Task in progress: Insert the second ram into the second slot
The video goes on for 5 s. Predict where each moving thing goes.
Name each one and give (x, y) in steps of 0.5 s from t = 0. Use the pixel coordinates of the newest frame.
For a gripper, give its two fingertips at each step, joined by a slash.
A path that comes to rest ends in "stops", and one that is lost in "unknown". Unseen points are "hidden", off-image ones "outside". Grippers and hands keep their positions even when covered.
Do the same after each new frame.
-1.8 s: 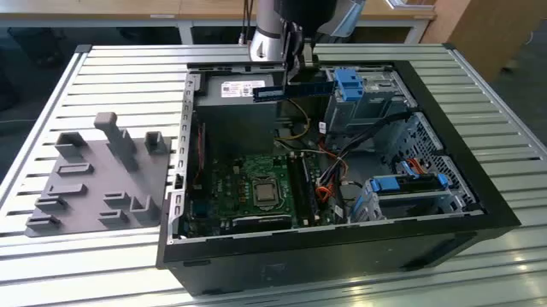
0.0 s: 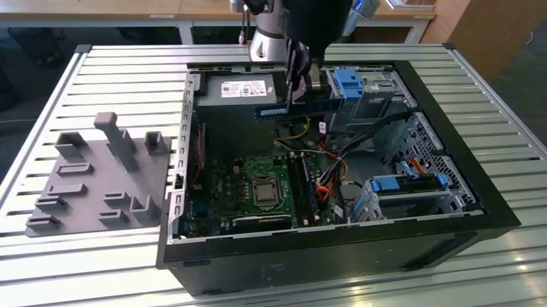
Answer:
blue RAM stick: (299, 108) (300, 110) (300, 111) (300, 113) (300, 114) (300, 115) (300, 116) (300, 117) (300, 119) (300, 121) (300, 124)

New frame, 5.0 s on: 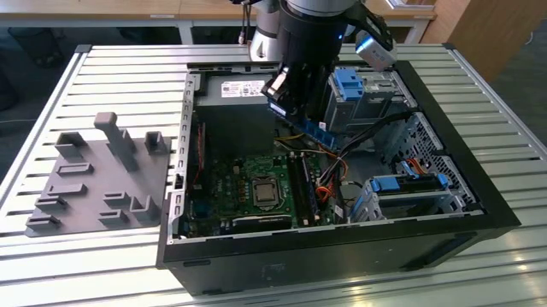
blue RAM stick: (300, 124) (300, 126) (299, 128) (299, 130) (298, 132) (298, 134) (297, 135) (297, 137) (297, 139) (297, 140) (297, 143)
gripper: (301, 142)/(300, 143) (302, 143)/(300, 144) (302, 145)/(300, 146) (303, 146)/(301, 147) (303, 147)/(301, 148) (303, 148)/(301, 149) (304, 150)/(301, 151) (304, 152)/(301, 153) (303, 154)/(301, 155) stops

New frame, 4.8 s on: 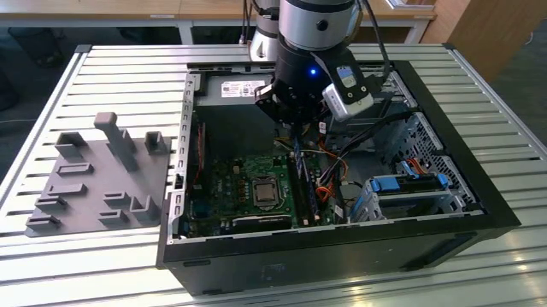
blue RAM stick: (297, 142) (297, 146) (297, 150) (297, 154) (298, 159) (298, 163) (298, 166) (299, 169) (299, 171) stops
gripper: (303, 157)/(301, 157) (303, 160)/(301, 160) (303, 163)/(301, 163) (304, 167)/(302, 167) (304, 172)/(302, 172) (305, 178)/(302, 179) (306, 181)/(304, 181) (307, 184)/(305, 184) (306, 186)/(304, 186) stops

